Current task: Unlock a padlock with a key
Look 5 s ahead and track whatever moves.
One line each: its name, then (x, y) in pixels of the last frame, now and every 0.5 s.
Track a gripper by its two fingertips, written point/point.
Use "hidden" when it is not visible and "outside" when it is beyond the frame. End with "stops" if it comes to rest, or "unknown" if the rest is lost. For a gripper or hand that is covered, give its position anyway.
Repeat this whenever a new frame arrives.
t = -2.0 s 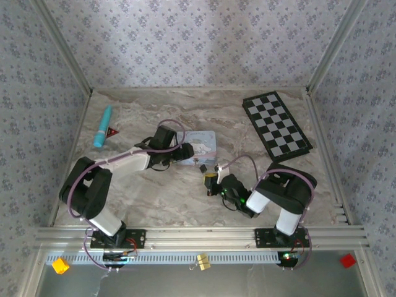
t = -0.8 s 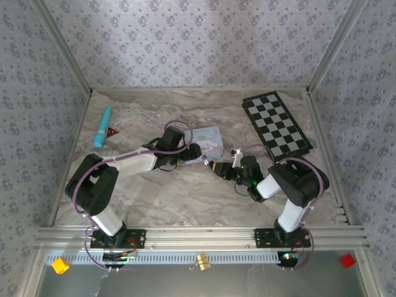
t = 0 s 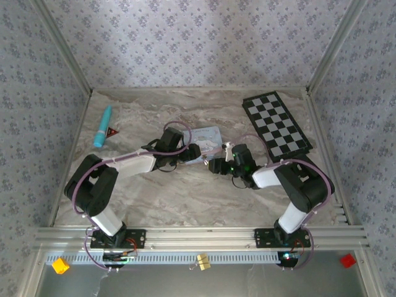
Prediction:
light blue tin box: (202, 145) (201, 145) (201, 145) (201, 144) (203, 144) (204, 144) (204, 144) (204, 140) (209, 138) (214, 136) (216, 136)
small black padlock: (209, 163) (207, 163) (207, 162) (205, 162) (207, 162) (210, 161) (212, 158) (216, 153) (220, 151) (224, 149) (226, 149)
small silver key: hidden (210, 172) (211, 171) (205, 171) (207, 170) (209, 170) (210, 168) (214, 162) (218, 160) (221, 159) (223, 158)
robot's left gripper: (184, 155)/(198, 150) (184, 155)/(198, 150) (184, 155)/(198, 149) (184, 155)/(198, 149) (186, 156)/(199, 150) (187, 156)/(200, 150) (191, 159)/(202, 151) (195, 167)/(207, 159) (187, 161)/(201, 151) (187, 154)/(201, 144) (184, 154)/(199, 145)
robot's right gripper: (209, 163)/(217, 162) (205, 162)/(214, 160) (205, 161)/(211, 160) (202, 162)/(204, 162) (207, 162)/(209, 162) (209, 160)/(210, 160) (211, 156)/(212, 157) (216, 151)/(217, 152) (220, 150)/(221, 151) (222, 149)/(223, 150) (228, 147)/(229, 148)

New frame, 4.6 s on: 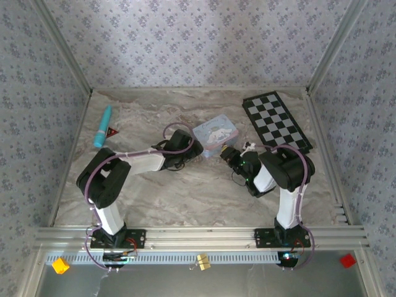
light blue tin box: (215, 135) (217, 136) (218, 136) (219, 137) (220, 137) (222, 137) stops
small black padlock: (225, 149) (226, 149) (228, 148) (230, 147) (231, 147) (233, 147) (234, 148) (235, 150) (235, 153) (235, 156) (223, 170)
small silver key: (222, 158) (224, 158) (226, 158) (228, 157) (230, 157) (232, 157) (233, 158) (234, 160) (234, 163) (233, 166) (225, 180)
robot's left gripper: (186, 155)/(199, 146) (185, 152)/(200, 143) (197, 139)/(212, 131) (195, 142)/(209, 133) (195, 142)/(209, 134) (195, 142)/(209, 134) (195, 142)/(209, 134) (196, 143)/(209, 134) (196, 142)/(209, 134) (195, 141)/(209, 133) (166, 149)/(184, 144)
robot's right gripper: (224, 148)/(225, 149) (227, 147)/(228, 149) (226, 148)/(227, 149) (230, 147)/(231, 148) (232, 146)/(233, 147) (233, 145)/(234, 147) (235, 147)/(236, 149) (236, 149)/(237, 150) (238, 150)/(238, 151) (236, 153)/(237, 154) (219, 173)/(222, 173)

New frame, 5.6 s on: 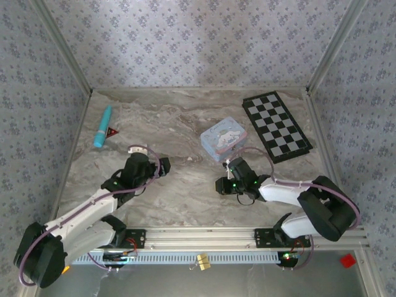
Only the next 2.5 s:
small silver key: (222, 196) (218, 199) stops
robot's left gripper: (146, 160)/(165, 157) (136, 156)/(157, 152) (108, 149)/(131, 141) (105, 145)/(127, 141) stops
robot's right gripper: (216, 186)/(219, 185) (212, 181)/(227, 181) (249, 149)/(272, 152) (268, 149)/(290, 150) (268, 144)/(289, 144) (267, 141)/(289, 142)

